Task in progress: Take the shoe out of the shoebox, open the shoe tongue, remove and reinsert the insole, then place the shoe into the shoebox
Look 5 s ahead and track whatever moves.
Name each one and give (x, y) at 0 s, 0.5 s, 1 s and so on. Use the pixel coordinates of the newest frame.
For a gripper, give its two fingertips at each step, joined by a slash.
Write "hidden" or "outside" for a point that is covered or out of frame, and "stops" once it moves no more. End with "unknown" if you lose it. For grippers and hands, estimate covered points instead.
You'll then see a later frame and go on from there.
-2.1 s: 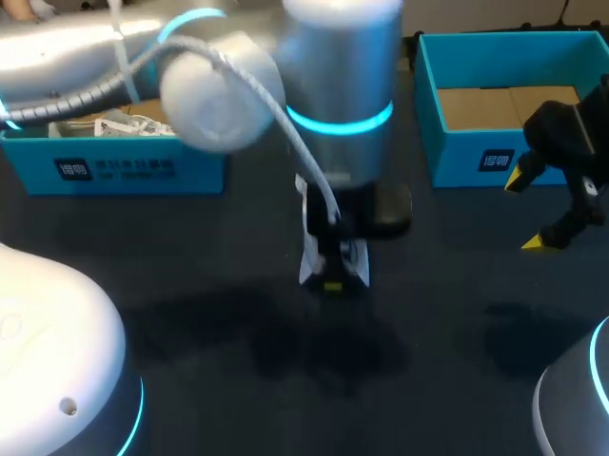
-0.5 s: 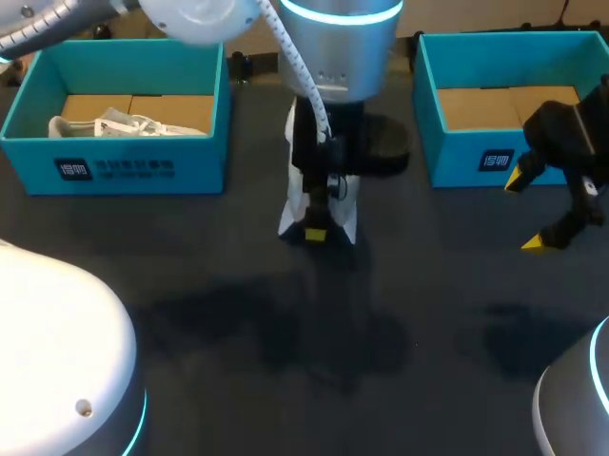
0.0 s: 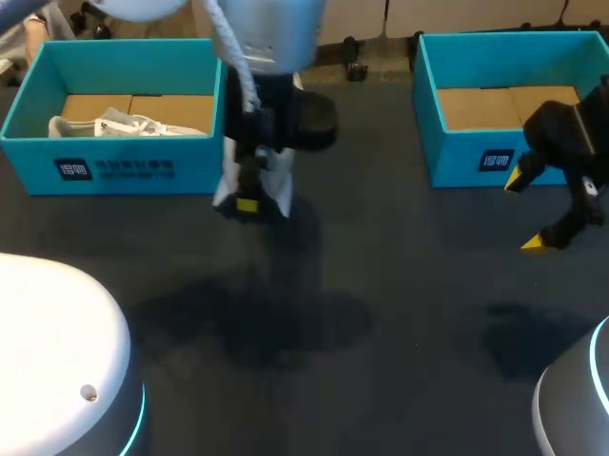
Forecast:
white and beige sneaker: (258, 139) (184, 112) (111, 85) (60, 57) (48, 39) (48, 29) (51, 23) (59, 23) (67, 23) (80, 24) (88, 26)
robot's left gripper: (248, 199)/(247, 208) (163, 170)/(161, 179) (87, 140)/(84, 148) (39, 107)/(36, 113) (32, 72)/(31, 78) (40, 52)/(38, 58) (42, 42)/(40, 47) (38, 40)/(35, 45) (14, 35)/(7, 39) (10, 33)/outside (10, 23)/outside

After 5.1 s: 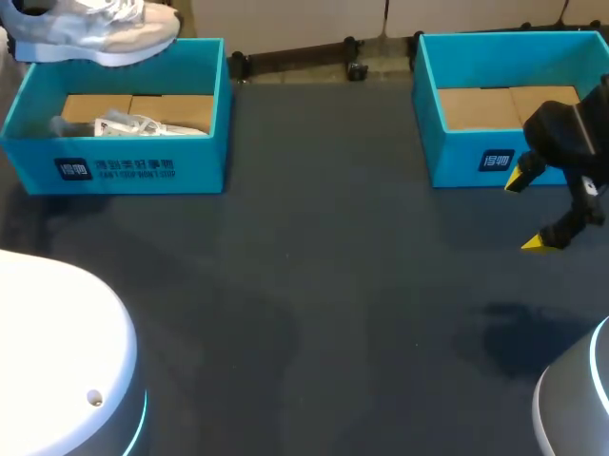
white and beige sneaker: (89, 27) (88, 31) (95, 34) (103, 37) (110, 46) (116, 57) (122, 68) (128, 78) (134, 87) (136, 91) (138, 97)
robot's left gripper: (9, 23)/outside (5, 21)/outside (21, 31)/(11, 30) (30, 40)/(21, 40) (37, 49)/(28, 49) (47, 63)/(38, 62) (54, 73)/(45, 72) (64, 85)/(55, 85) (69, 95)/(61, 94) (70, 96)/(62, 96) (74, 102)/(65, 101)

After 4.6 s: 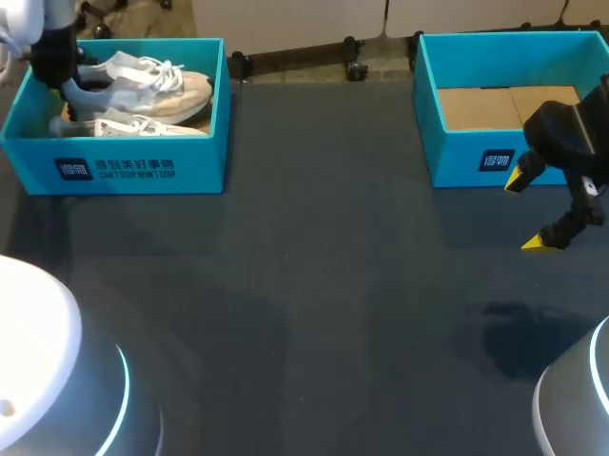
robot's left gripper: (71, 97)/(63, 96) (73, 102)/(65, 102) (69, 104)/(61, 103) (80, 103)/(53, 101) (83, 88)/(57, 87) (79, 70)/(50, 70) (79, 66)/(35, 67) (77, 76)/(33, 76) (67, 95)/(32, 94) (63, 118)/(32, 116) (64, 133)/(35, 131)

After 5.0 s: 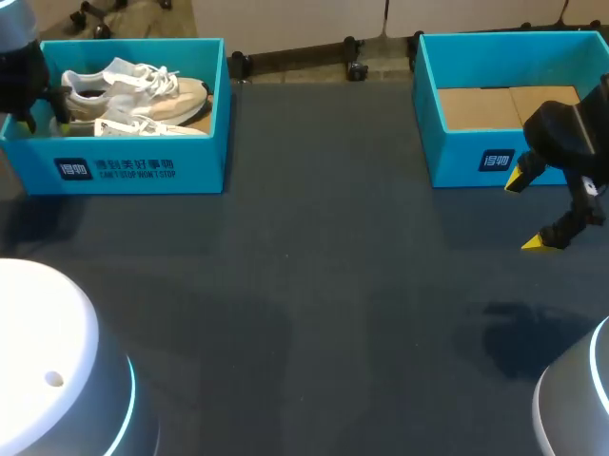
white sneaker with black logo: (127, 139) (127, 139) (126, 130) (125, 122) (121, 108) (117, 87) (116, 70) (116, 64) (124, 72) (155, 94) (197, 127)
robot's left gripper: (64, 133)/(35, 131) (67, 143)/(43, 142) (61, 147)/(48, 146) (57, 141)/(50, 140) (48, 111)/(41, 110) (42, 79)/(35, 78) (38, 64)/(31, 63) (37, 60)/(30, 59) (46, 70)/(39, 69) (69, 94)/(62, 93) (112, 129)/(104, 128)

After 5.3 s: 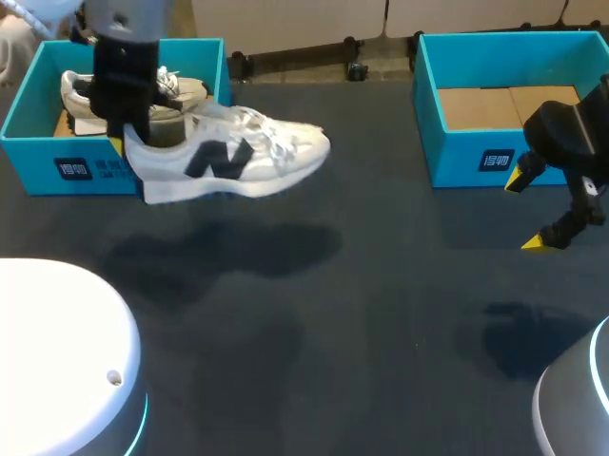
white sneaker with black logo: (224, 155) (264, 204) (282, 237) (300, 270) (319, 303) stops
robot's left gripper: (133, 155)/(125, 154) (169, 199)/(161, 197) (196, 226)/(188, 224) (217, 251)/(211, 248) (231, 264)/(226, 261) (238, 268)/(233, 265) (256, 276)/(224, 259) (265, 259)/(214, 247) (251, 253)/(197, 258) (237, 247)/(183, 259) (224, 239)/(172, 260)

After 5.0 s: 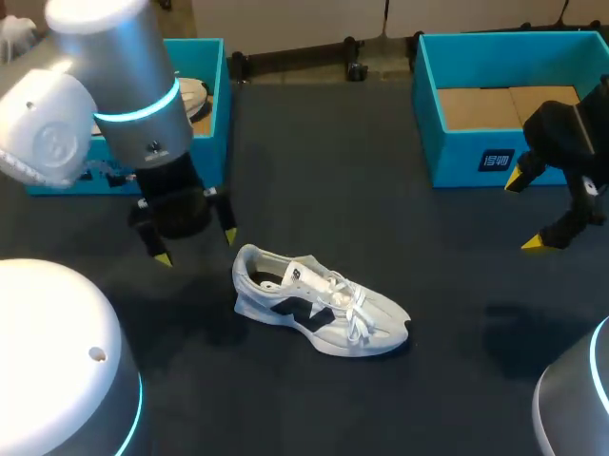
robot's left gripper: (224, 239)/(172, 260) (196, 218)/(154, 253) (178, 227)/(148, 267) (162, 236)/(143, 279) (151, 247)/(141, 291) (147, 253)/(140, 296) (148, 252)/(146, 295) (150, 258)/(149, 300) (150, 258)/(149, 301) (176, 254)/(171, 297) (203, 252)/(193, 296)

